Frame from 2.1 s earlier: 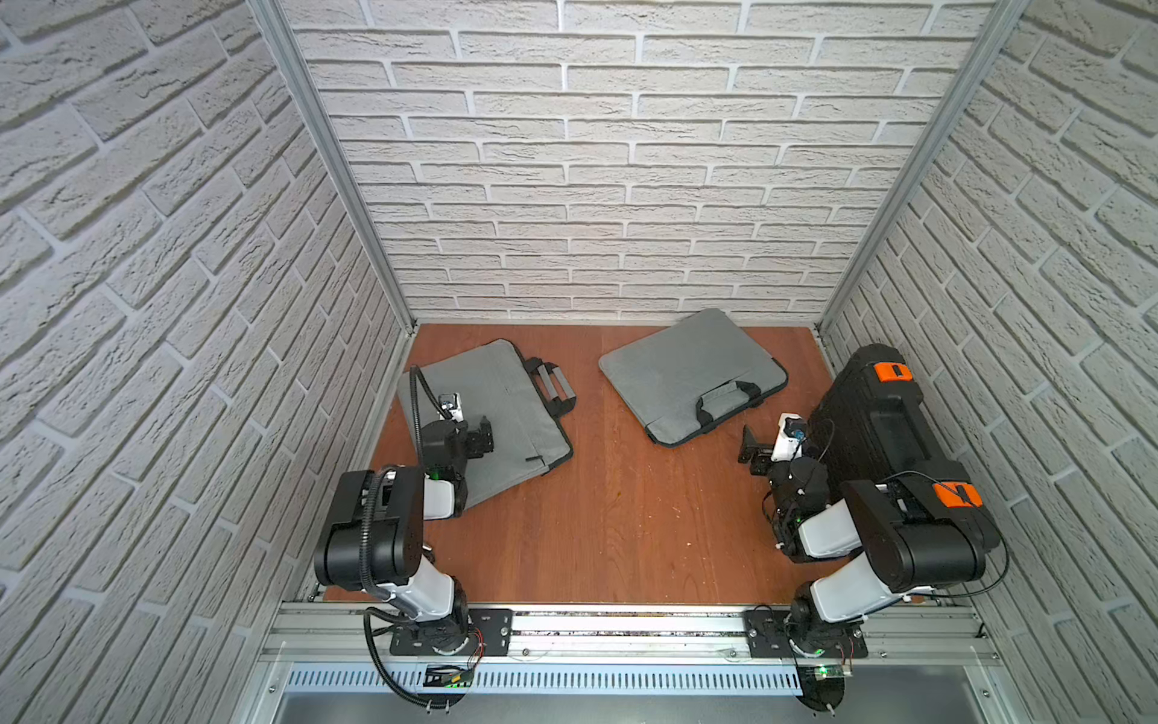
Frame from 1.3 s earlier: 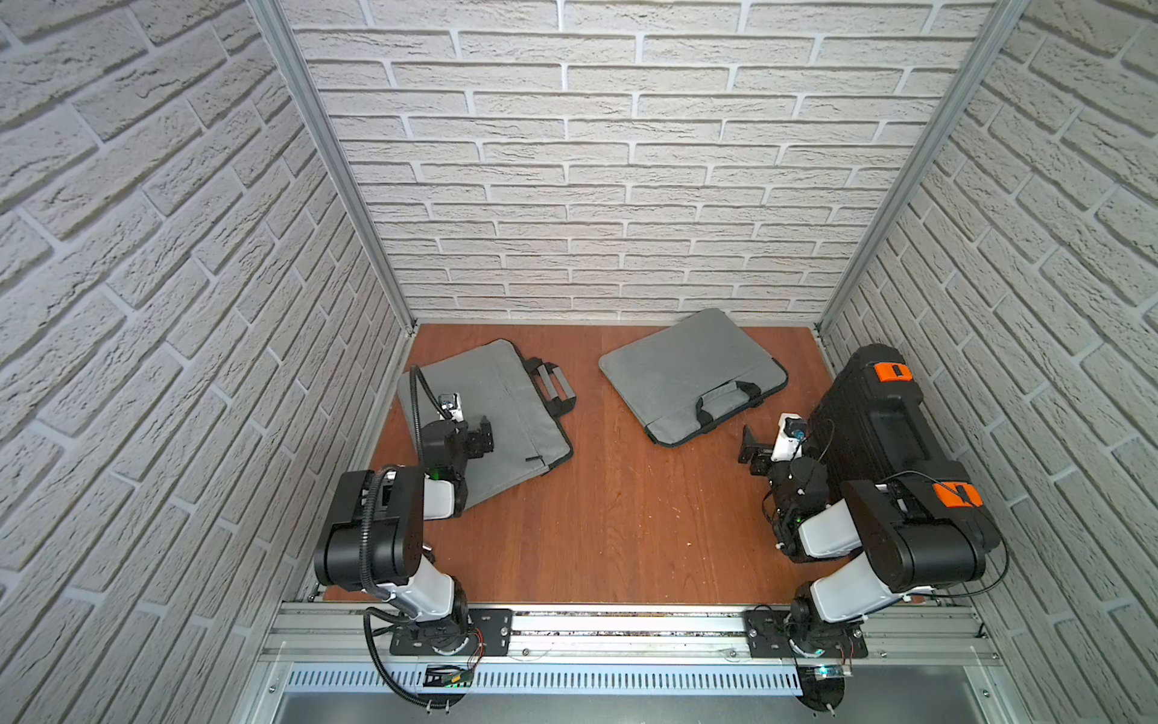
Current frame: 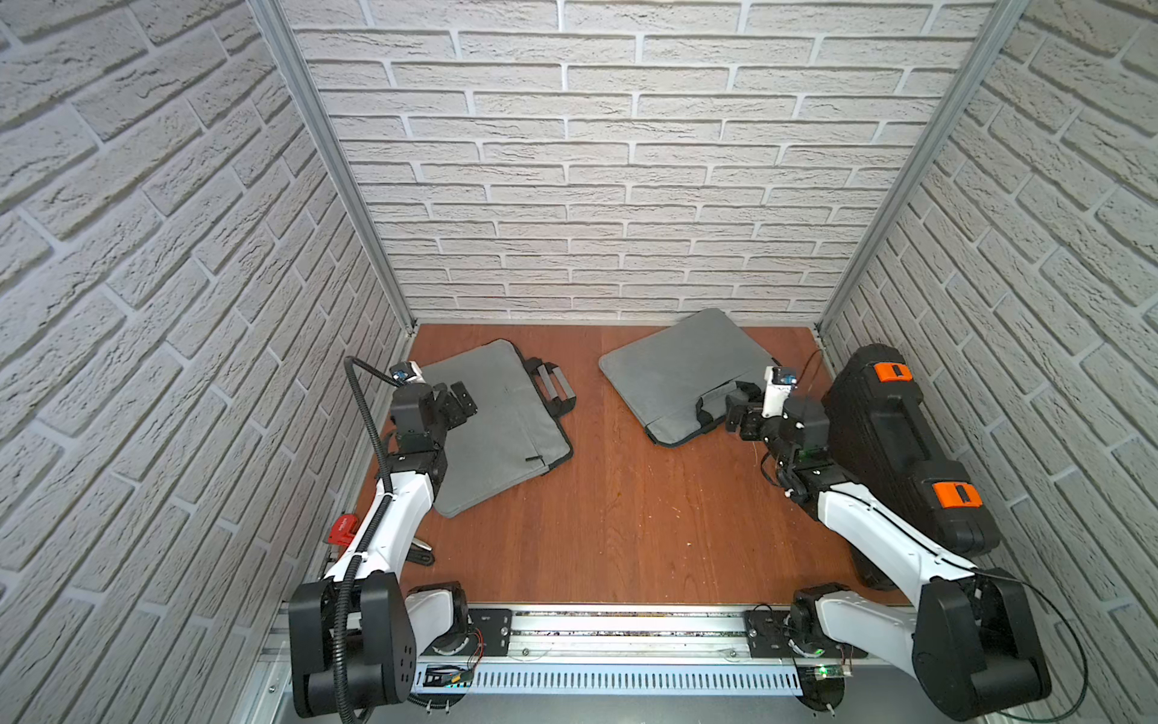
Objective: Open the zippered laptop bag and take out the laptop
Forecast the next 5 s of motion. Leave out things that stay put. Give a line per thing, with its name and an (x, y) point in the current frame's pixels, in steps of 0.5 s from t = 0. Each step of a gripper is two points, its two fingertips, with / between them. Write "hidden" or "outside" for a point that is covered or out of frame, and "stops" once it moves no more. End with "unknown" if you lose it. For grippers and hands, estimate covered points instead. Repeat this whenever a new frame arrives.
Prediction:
grey zippered laptop bag: (483, 420) (483, 420) (483, 420) (492, 413) (505, 400) stops
robot's left gripper: (418, 405)/(459, 386) (401, 448)/(436, 418) (409, 465)/(441, 433) (432, 443)/(464, 418) (439, 417)/(471, 394) (432, 446)/(463, 422) (443, 444)/(469, 424) (443, 428)/(468, 408) (436, 425)/(464, 402) (446, 451)/(471, 429) (481, 466)/(502, 443)
robot's right gripper: (727, 398)/(770, 399) (654, 416)/(692, 411) (595, 438)/(630, 429) (582, 448)/(613, 439) (573, 449)/(599, 441) (561, 443)/(584, 434) (549, 459)/(571, 449) (544, 465)/(566, 456) (552, 460)/(577, 449) (586, 462)/(607, 455) (555, 478)/(573, 470)

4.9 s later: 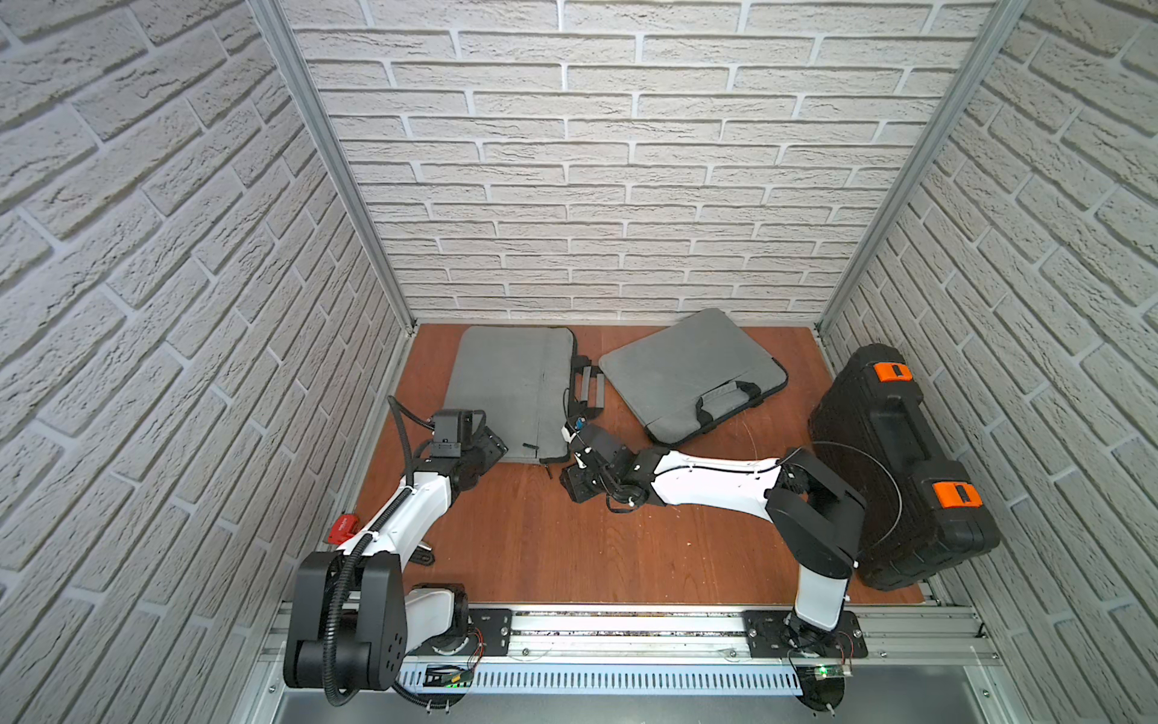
robot's left gripper: (478, 464)/(499, 442) (484, 463)/(502, 441) (486, 470)/(503, 450) (491, 464)/(498, 454) (489, 459)/(490, 457) (484, 458)/(486, 456) (466, 465)/(486, 437) (520, 468)/(537, 447) (534, 474)/(541, 465) stops
robot's right gripper: (562, 479)/(580, 471) (545, 483)/(559, 476) (539, 477)/(547, 472) (551, 471)/(552, 470) (569, 467)/(570, 467) (571, 463)/(573, 462) (572, 463)/(573, 462) (564, 470)/(565, 469) stops

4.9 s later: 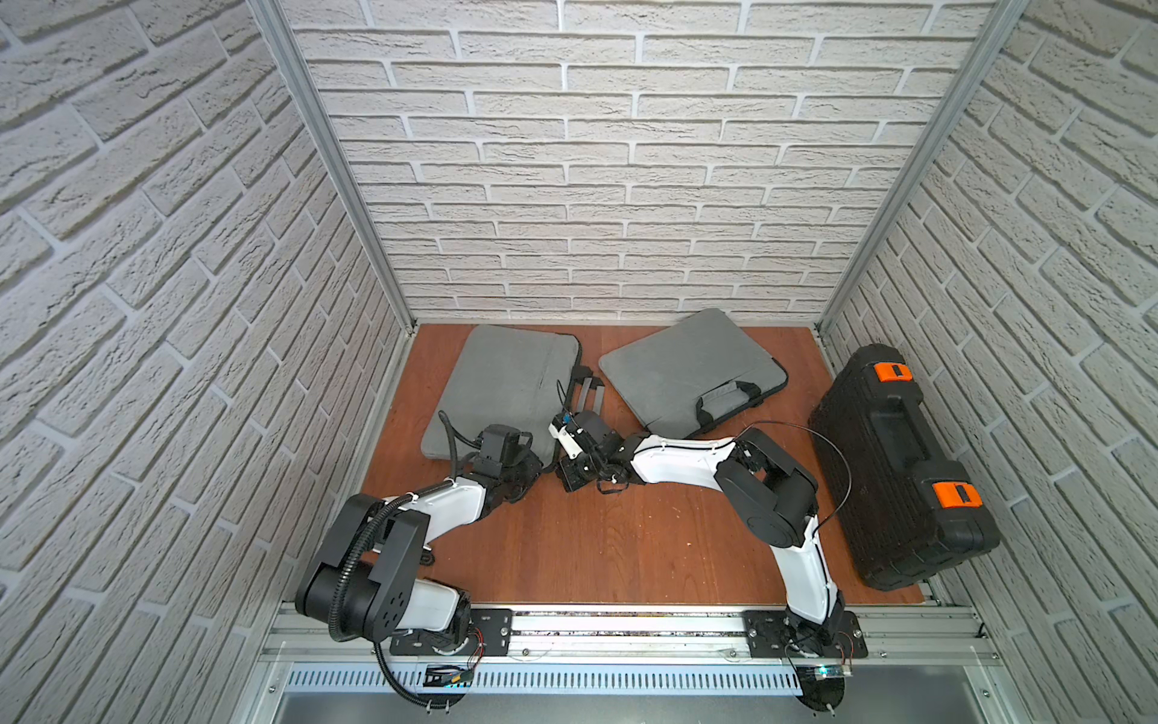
robot's left gripper: (537, 468)/(538, 467) (538, 470)/(539, 469) (535, 469)/(535, 468) (530, 470)/(531, 469) (525, 474)/(526, 473) (522, 477)/(523, 476) (520, 479)/(521, 477) (519, 478)/(519, 477) (516, 480)/(517, 479) (512, 482)/(513, 480) (496, 488)/(497, 487)
robot's right gripper: (559, 473)/(560, 472) (562, 471)/(563, 470) (563, 467)/(564, 466) (561, 465)/(562, 464) (559, 461)/(560, 461) (560, 456)/(561, 456) (563, 448)/(564, 447) (566, 438)/(567, 438) (571, 431)/(571, 430) (572, 424)/(573, 424) (582, 421)/(583, 420)

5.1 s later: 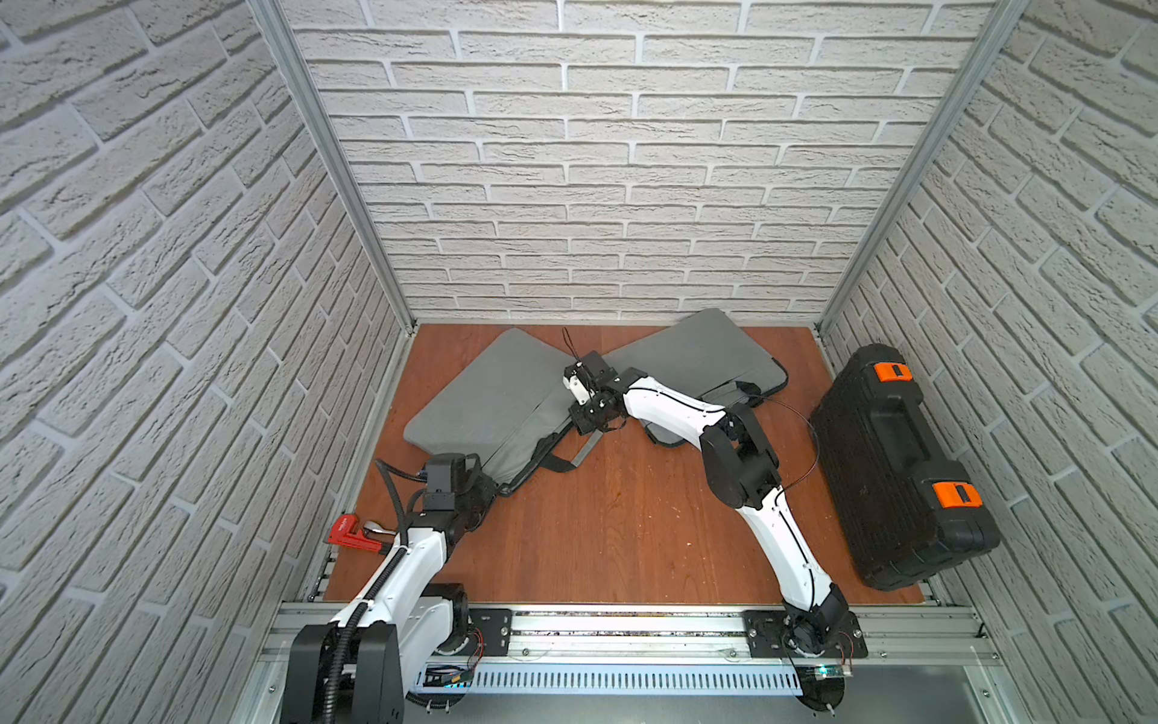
grey zippered laptop bag: (499, 407) (499, 410) (508, 409) (522, 401) (524, 405) (521, 405) stops
robot's left gripper: (491, 489)/(491, 487) (467, 497)/(468, 495) (450, 487)/(453, 481) (435, 473)/(447, 443) (445, 465)/(468, 431) (510, 466)/(534, 442) (528, 470)/(548, 450) (537, 476)/(560, 451) (552, 466)/(560, 457) stops
robot's right gripper: (583, 421)/(583, 420) (591, 421)/(591, 420) (594, 435)/(595, 435) (599, 443)/(600, 442) (602, 445)/(603, 445) (586, 461)/(587, 461) (578, 467)/(579, 467) (573, 471)/(574, 471) (571, 470)/(572, 470) (576, 468)/(577, 468) (587, 468)/(587, 468)

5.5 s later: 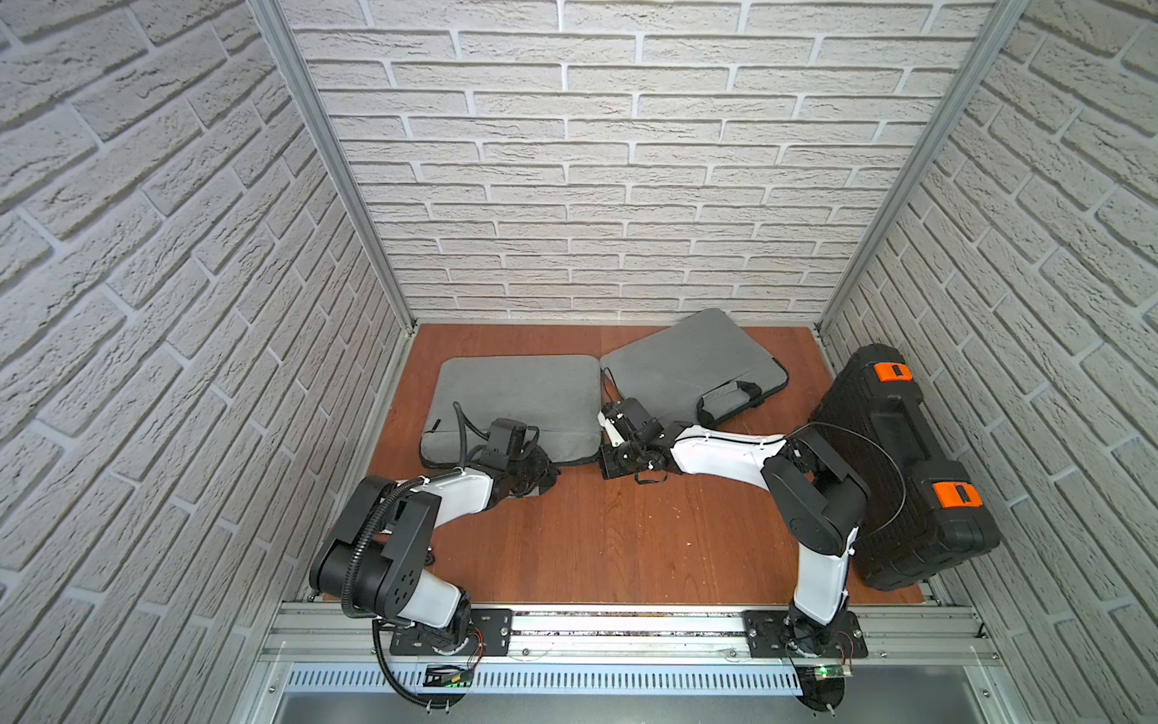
robot's left gripper: (546, 466)/(548, 463) (543, 466)/(546, 464) (540, 465)/(542, 462) (508, 465)/(516, 454) (492, 462)/(508, 440) (538, 479)/(555, 460) (559, 465)/(568, 453) (560, 460)/(561, 458) stops

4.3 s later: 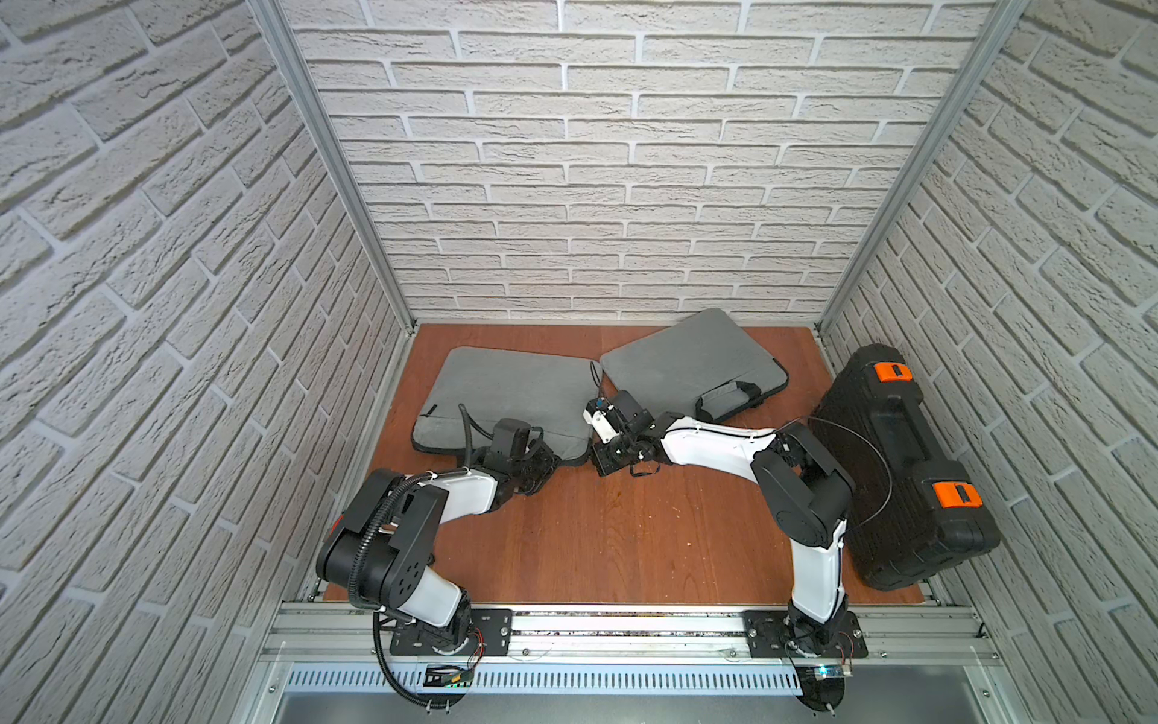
robot's left gripper: (557, 462)/(558, 460) (555, 463)/(556, 462) (554, 463)/(555, 461) (554, 462)/(555, 461) (549, 467)/(558, 454) (505, 468)/(528, 439) (455, 489)/(474, 456) (456, 474)/(469, 449) (436, 460)/(452, 435) (450, 468)/(464, 445) (465, 452)/(470, 445)
robot's right gripper: (595, 460)/(596, 460) (598, 456)/(598, 456) (596, 449)/(597, 448) (597, 446)/(598, 445) (613, 441)/(622, 438) (605, 439)/(617, 435) (589, 451)/(602, 445) (586, 452)/(599, 446) stops

